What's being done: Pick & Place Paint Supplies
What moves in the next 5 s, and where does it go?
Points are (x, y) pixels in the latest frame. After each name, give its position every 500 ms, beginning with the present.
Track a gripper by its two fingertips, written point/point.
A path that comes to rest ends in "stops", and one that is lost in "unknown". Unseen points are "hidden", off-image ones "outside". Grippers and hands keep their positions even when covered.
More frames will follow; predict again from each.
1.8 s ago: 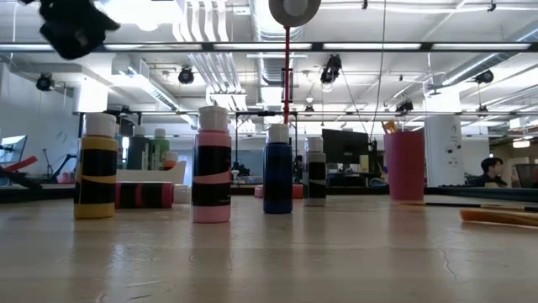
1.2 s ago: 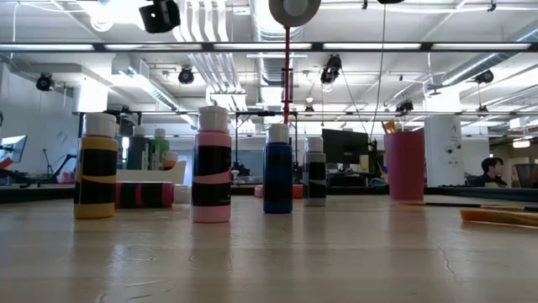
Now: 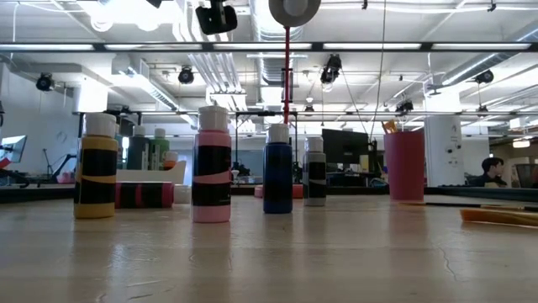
purple paint bottle: hidden hidden hidden hidden hidden (211, 12) (185, 64) (161, 99) (148, 121) (150, 141) (154, 156)
robot's left gripper: outside outside outside outside outside outside (185, 45)/(192, 42) (153, 76)/(162, 75) (141, 95)/(150, 96) (148, 114)/(157, 115) (153, 127)/(161, 128)
robot's right gripper: outside outside outside outside outside outside (396, 71)/(406, 65) (408, 76)/(419, 84) (407, 90)/(420, 99) (397, 87)/(412, 96) (399, 88)/(411, 96)

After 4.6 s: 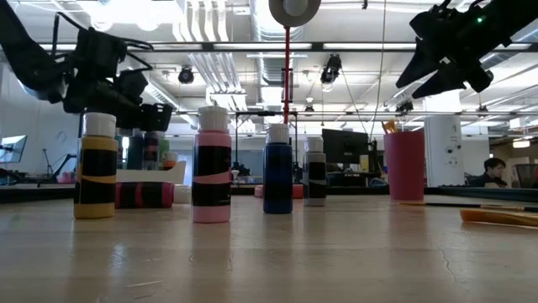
purple paint bottle: (151, 146) (155, 159) (154, 165) (153, 171) stops
robot's left gripper: (148, 118)/(157, 119) (153, 130)/(162, 131) (153, 140)/(162, 142) (150, 139)/(164, 142) (157, 93)/(170, 92) (180, 51)/(187, 44) (195, 1)/outside (191, 7)/outside (173, 8)/outside (170, 14)/outside (170, 12)/outside
robot's right gripper: (397, 87)/(412, 96) (399, 88)/(411, 96) (399, 88)/(412, 96) (398, 88)/(412, 97) (398, 88)/(412, 96) (399, 88)/(410, 94) (399, 86)/(408, 91) (389, 78)/(394, 84) (389, 104)/(392, 108) (397, 166)/(398, 165) (396, 188)/(397, 187)

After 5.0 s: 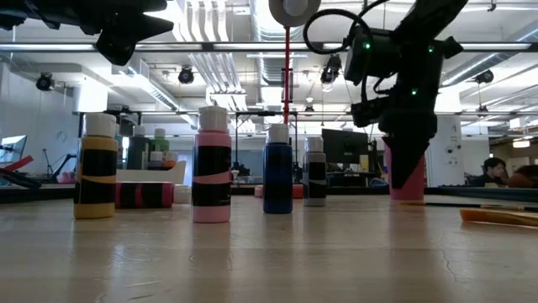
thin black-handled paintbrush: (472, 205) (472, 205) (472, 205) (472, 205) (472, 205) (472, 199) (471, 192) (469, 186) (439, 169) (398, 133) (390, 74)
robot's left gripper: (170, 12)/outside (170, 13)/outside (168, 10)/outside (167, 8)/outside (166, 8)/outside (166, 9)/outside (166, 10)/outside (177, 11)/outside (210, 11)/outside stops
robot's right gripper: (396, 188)/(397, 187) (396, 209)/(398, 207) (400, 211)/(402, 209) (403, 212)/(406, 211) (408, 213)/(410, 212) (410, 208)/(410, 208) (403, 179)/(403, 179) (398, 165)/(398, 165) (391, 142)/(391, 142) (390, 88)/(391, 88) (388, 31)/(388, 31)

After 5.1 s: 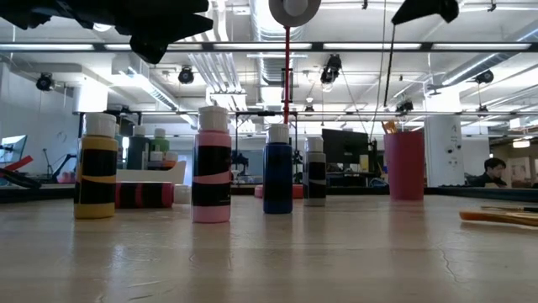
thin black-handled paintbrush: (390, 62) (405, 79) (404, 117) (403, 155) stops
robot's left gripper: (210, 11)/outside (210, 11)/outside (210, 9)/outside (210, 9)/outside (210, 9)/outside (210, 9)/outside (210, 11)/outside (203, 22)/(198, 3) (187, 22)/(180, 3) stops
robot's right gripper: (392, 24)/(392, 24) (399, 40)/(399, 40) (394, 79)/(394, 79) (398, 119)/(398, 119) (396, 119)/(399, 119) (386, 88)/(397, 91) (386, 43)/(395, 50) (368, 33)/(373, 41) (422, 69)/(427, 76) (458, 92)/(461, 97) (458, 116)/(464, 118)

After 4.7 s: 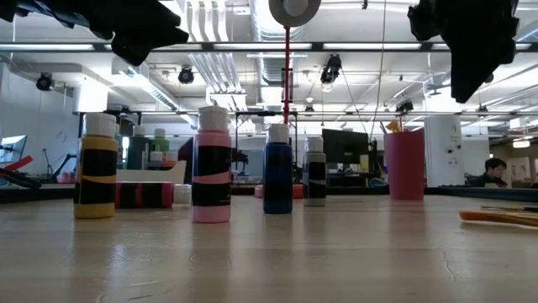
robot's left gripper: (185, 23)/(178, 5) (186, 22)/(179, 4) (185, 22)/(179, 4) (186, 25)/(182, 8) (186, 27)/(181, 10) (186, 27)/(181, 10) (165, 16)/outside (130, 45)/(125, 34) (137, 88)/(136, 83) (146, 137)/(140, 135) (164, 154)/(157, 153)
robot's right gripper: (458, 98)/(461, 102) (450, 127)/(456, 129) (463, 151)/(469, 152) (465, 154)/(472, 155) (463, 151)/(470, 152) (381, 117)/(389, 128) (312, 50)/(320, 64) (308, 54)/(315, 68) (301, 52)/(308, 65) stops

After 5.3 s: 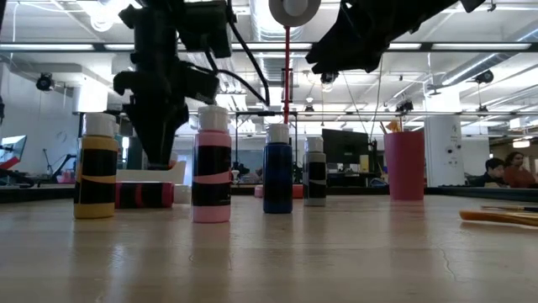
crimson paint bottle: (151, 194) (151, 194) (151, 194) (151, 194) (152, 193) (158, 185) (169, 161) (201, 72) (227, 0) hidden hidden
robot's left gripper: (160, 154)/(153, 152) (155, 157)/(147, 155) (161, 161)/(153, 157) (143, 166)/(133, 164) (134, 187)/(123, 189) (133, 199)/(125, 201) (164, 155)/(163, 153) (227, 13)/(228, 2) outside outside outside
robot's right gripper: (307, 61)/(313, 71) (310, 67)/(317, 78) (310, 68)/(318, 78) (312, 70)/(319, 79) (311, 70)/(319, 80) (312, 69)/(318, 78) (309, 66)/(317, 76) outside/(292, 18) outside outside outside

